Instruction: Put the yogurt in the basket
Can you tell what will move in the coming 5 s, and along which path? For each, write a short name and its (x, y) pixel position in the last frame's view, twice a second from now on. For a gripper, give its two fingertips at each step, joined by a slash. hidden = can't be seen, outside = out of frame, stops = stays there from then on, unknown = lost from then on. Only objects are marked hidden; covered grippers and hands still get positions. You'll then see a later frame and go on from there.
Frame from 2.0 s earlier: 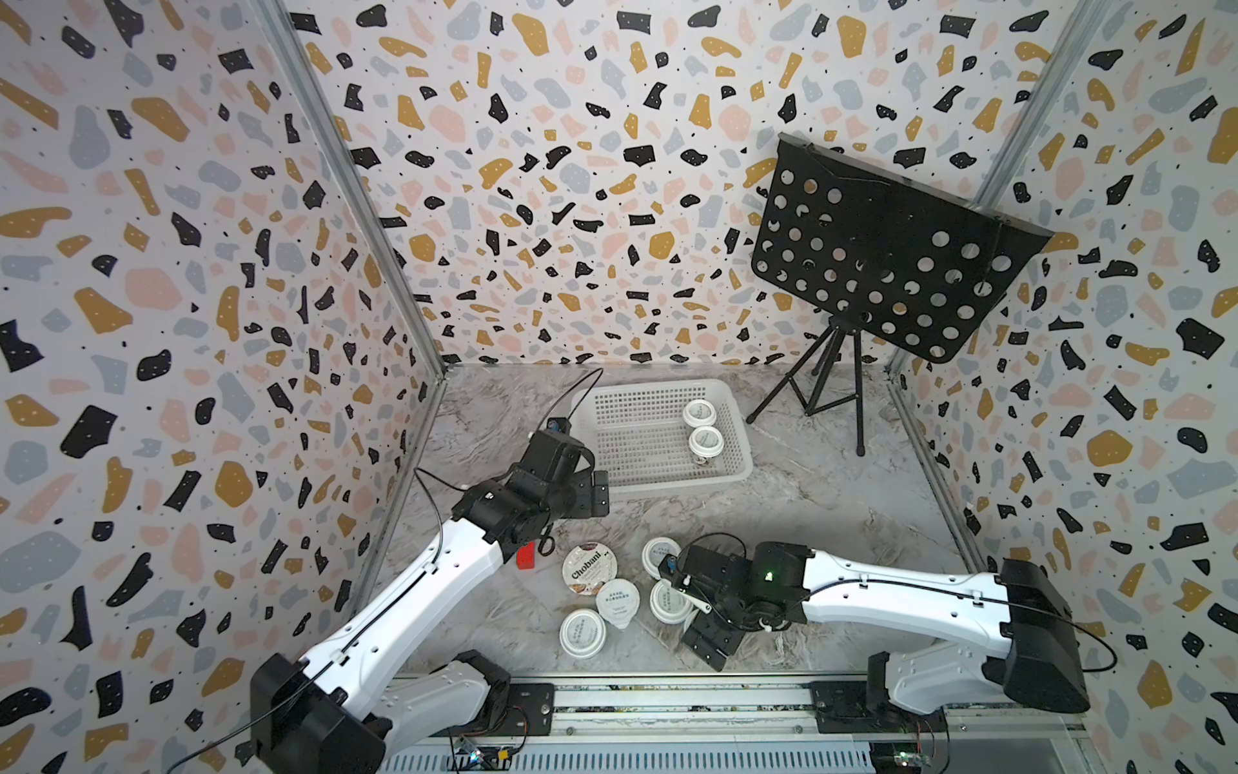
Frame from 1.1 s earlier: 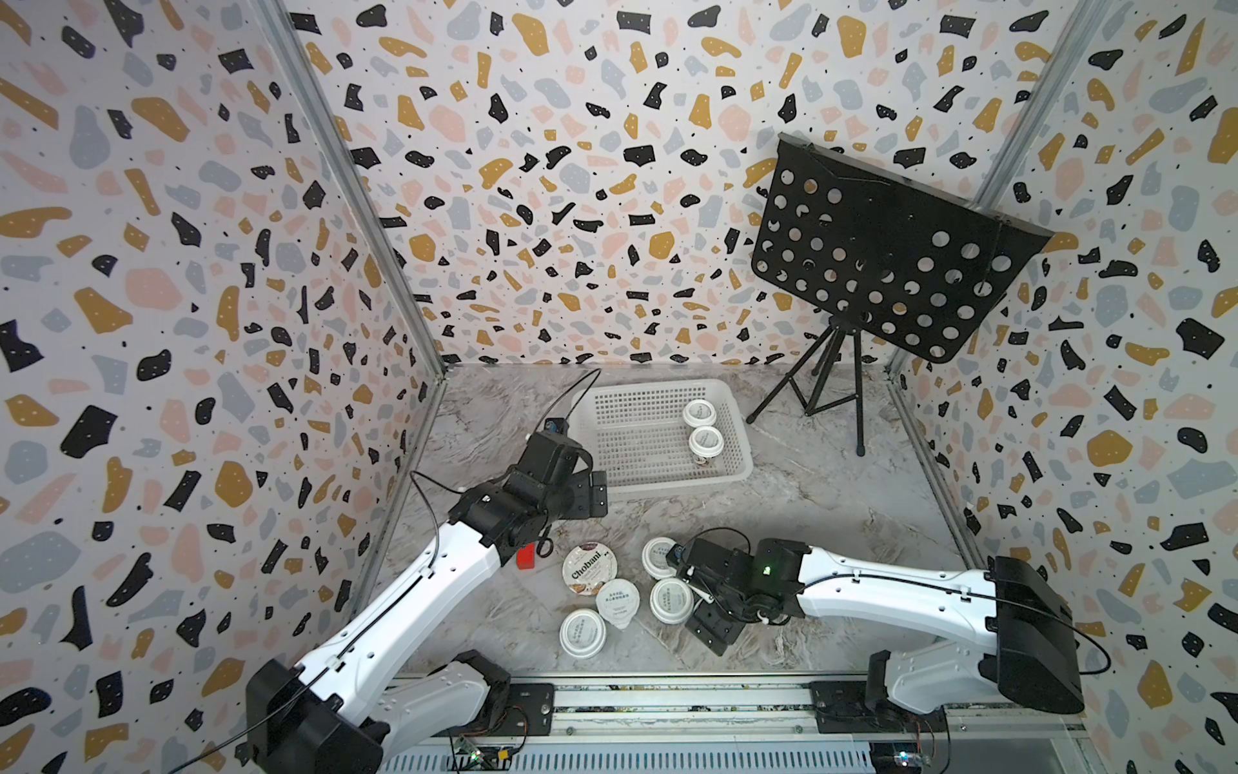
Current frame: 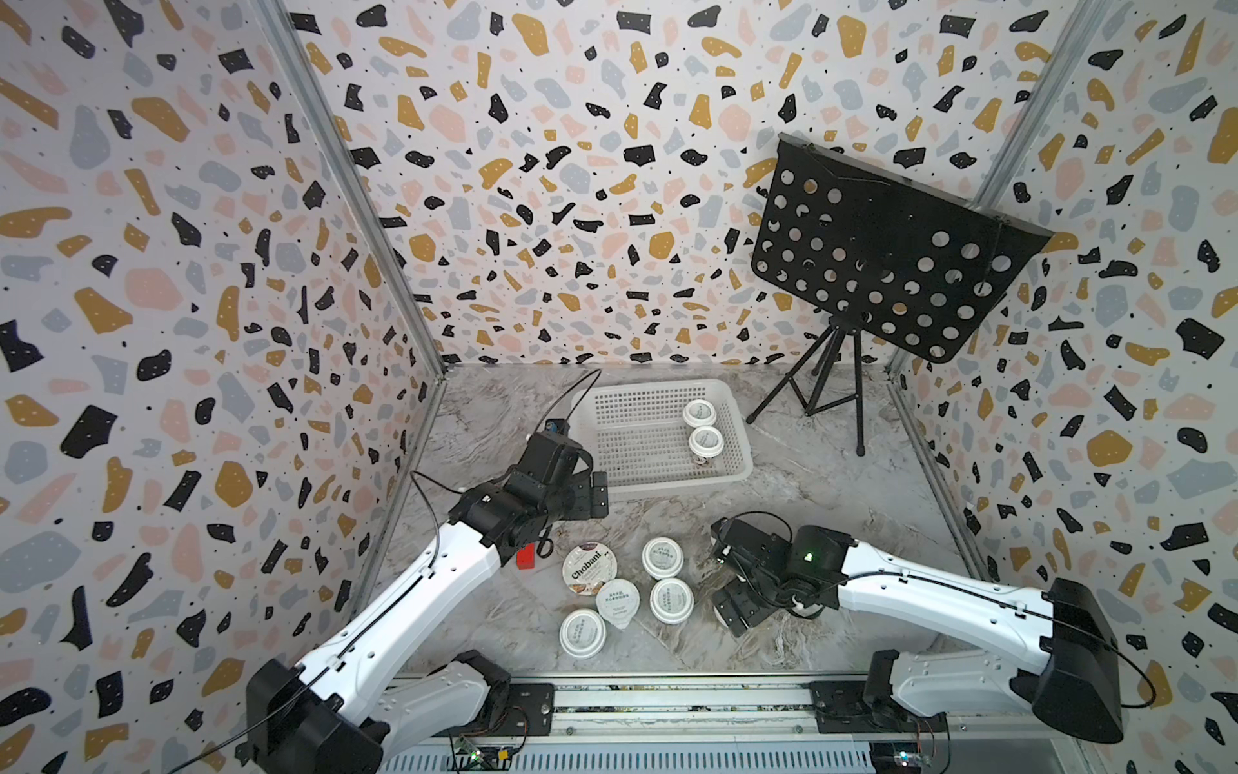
white-lidded yogurt cup: (743, 610) (743, 610) hidden hidden hidden hidden hidden hidden (729, 449) (726, 454) (724, 458)
right gripper: (723, 596)/(749, 625) (720, 596)/(745, 625) (716, 600)/(741, 629) (716, 600)/(741, 628) (719, 594)/(742, 621) (722, 579)/(745, 606) (720, 488)/(741, 517) (710, 439)/(731, 466) stops

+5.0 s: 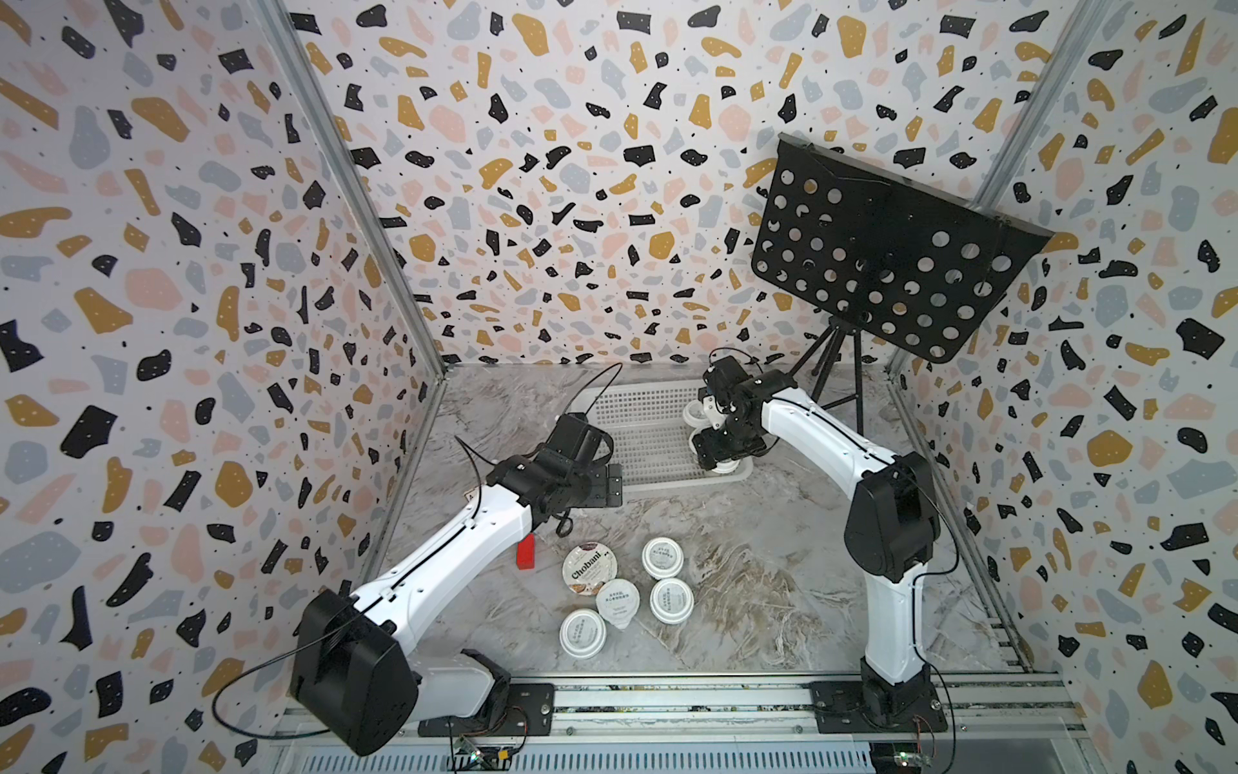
right gripper: (702, 441)/(727, 466) (702, 443)/(727, 468) (700, 449)/(725, 474) (698, 447)/(725, 476) (697, 441)/(724, 470) (702, 432)/(725, 461) (702, 433)/(725, 462) (702, 435)/(725, 464) (702, 432)/(725, 461) (706, 461)/(730, 490) (695, 482)/(718, 511)

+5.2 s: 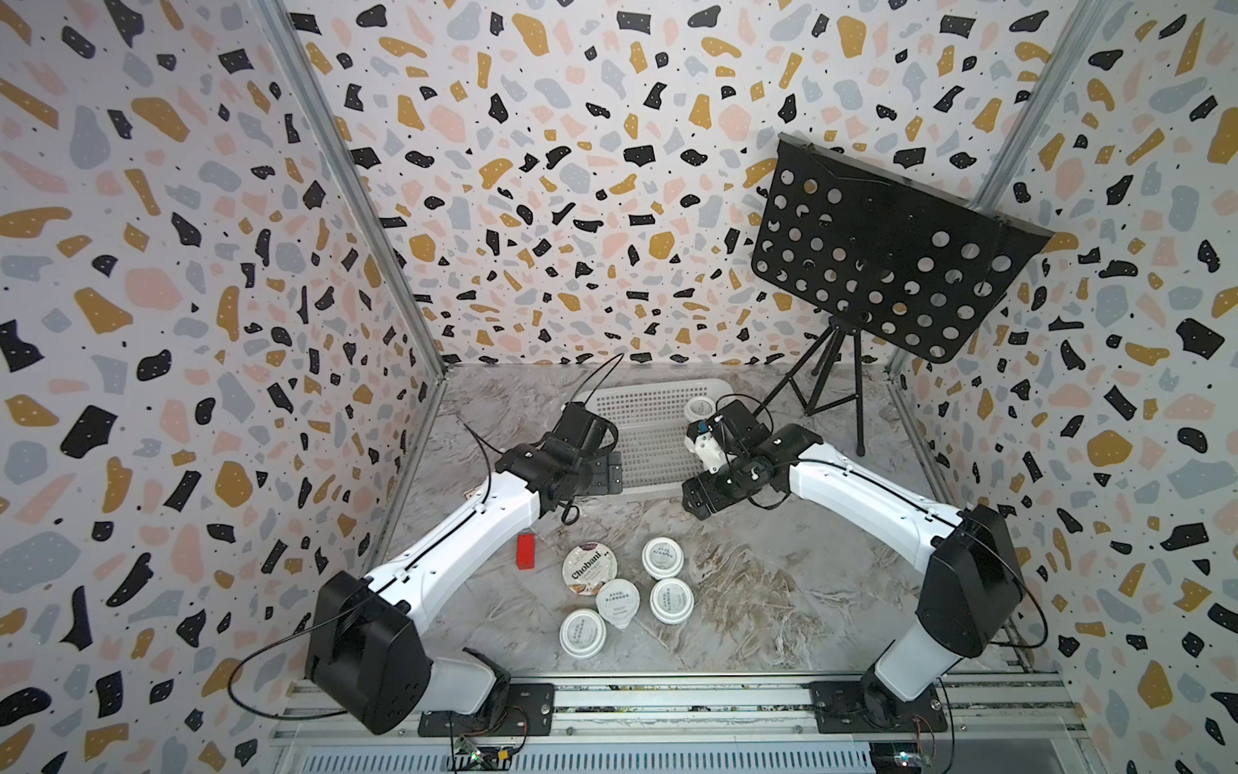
left gripper: (615, 459)/(615, 488) (602, 457)/(604, 486) (582, 464)/(586, 493) (580, 467)/(584, 497) (578, 470)/(582, 500) stops
right gripper: (689, 488)/(712, 517) (679, 497)/(704, 526) (648, 536)/(675, 563) (647, 541)/(674, 568) stops

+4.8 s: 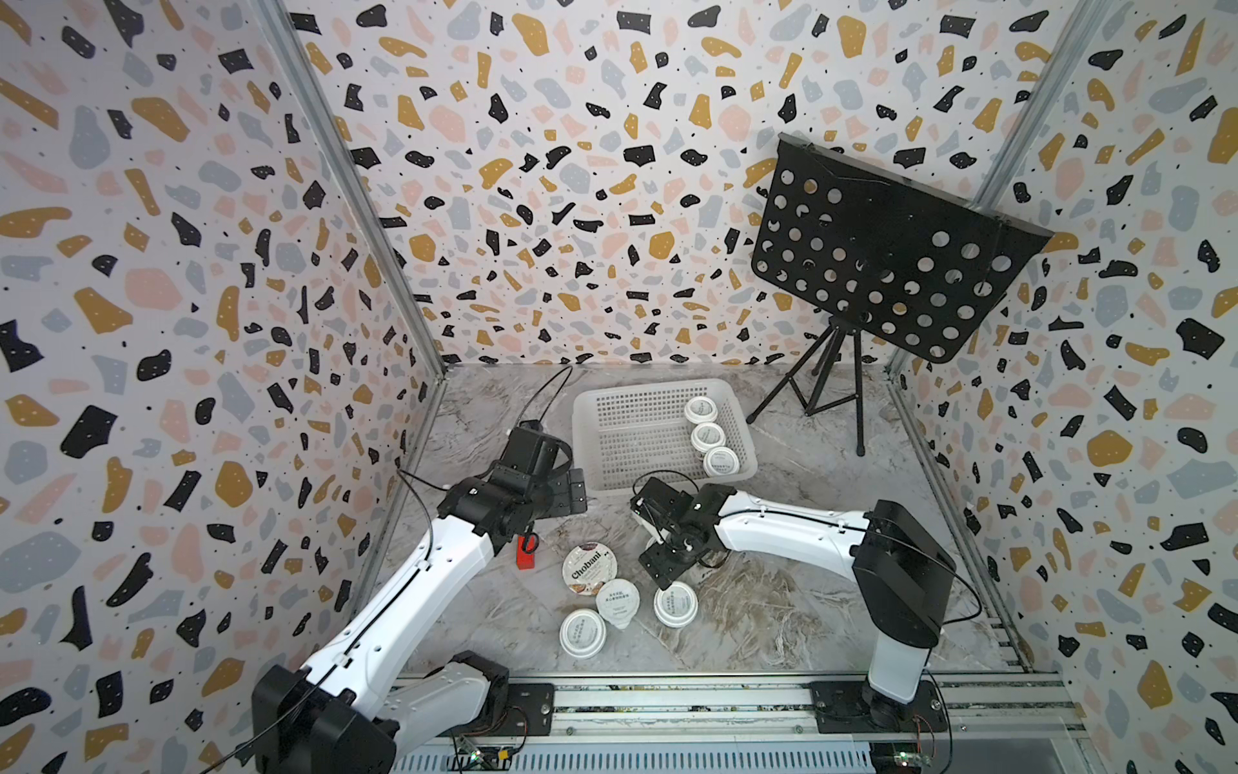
right gripper: (646, 555)/(671, 580) (644, 542)/(669, 567) (652, 464)/(675, 491) (646, 426)/(669, 451) (640, 420)/(663, 443) (642, 426)/(665, 449) (642, 426)/(665, 449) (638, 428)/(663, 455) (638, 421)/(663, 448) stops

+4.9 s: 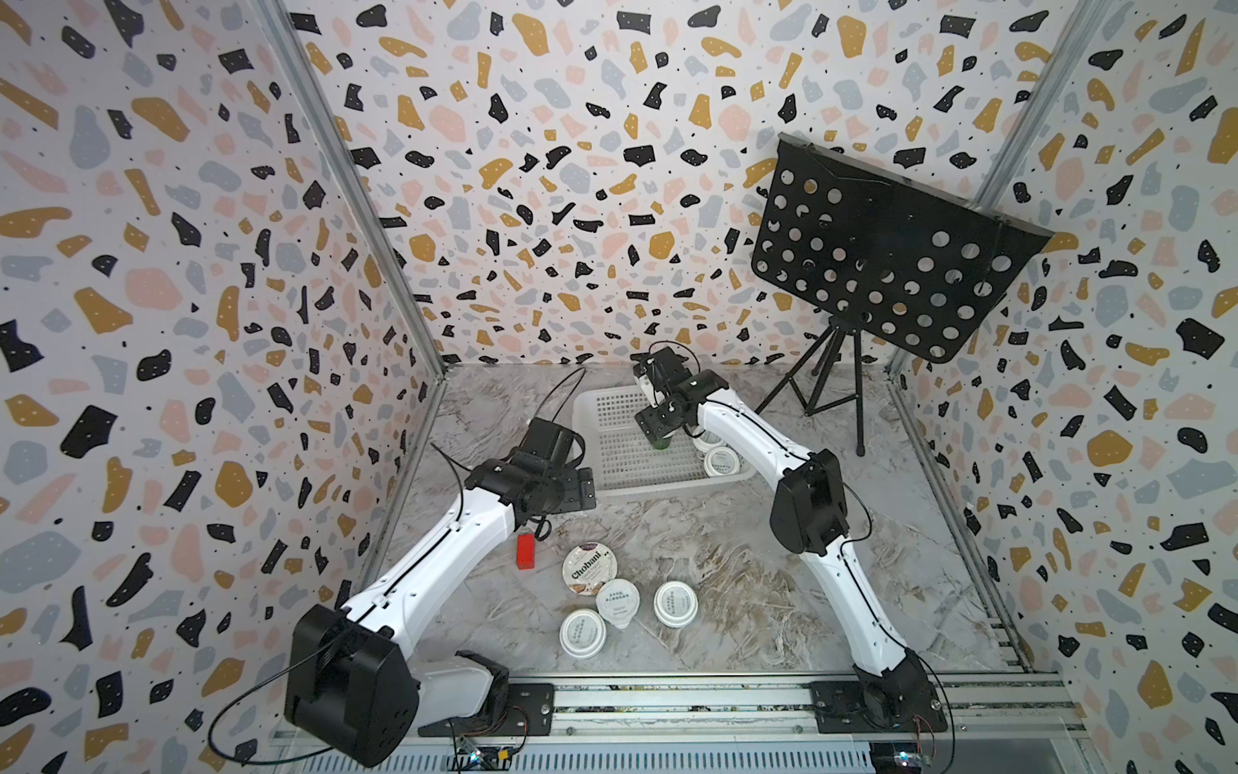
right gripper: (640, 414)/(665, 441) (642, 412)/(667, 439) (642, 412)/(667, 439) (660, 456)/(683, 484) (662, 536)/(689, 564) (658, 608)/(689, 635) (662, 593)/(691, 620) (661, 591)/(690, 618) (661, 593)/(690, 619) (662, 592)/(691, 616) (666, 579)/(693, 602)

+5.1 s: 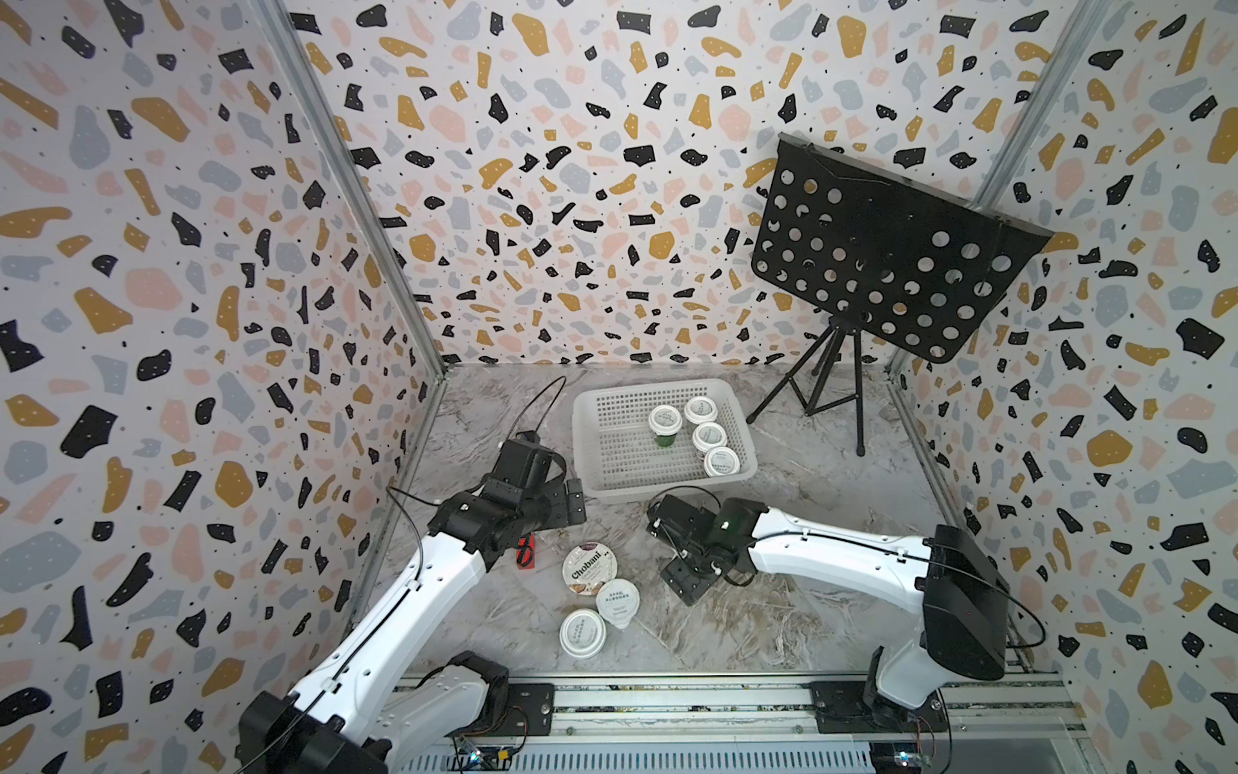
right gripper: (667, 573)/(694, 596) (659, 477)/(683, 502) (650, 442)/(673, 467) (646, 446)/(669, 470) (646, 447)/(669, 471) (644, 446)/(669, 472) (643, 443)/(668, 470) (648, 441)/(672, 468) stops

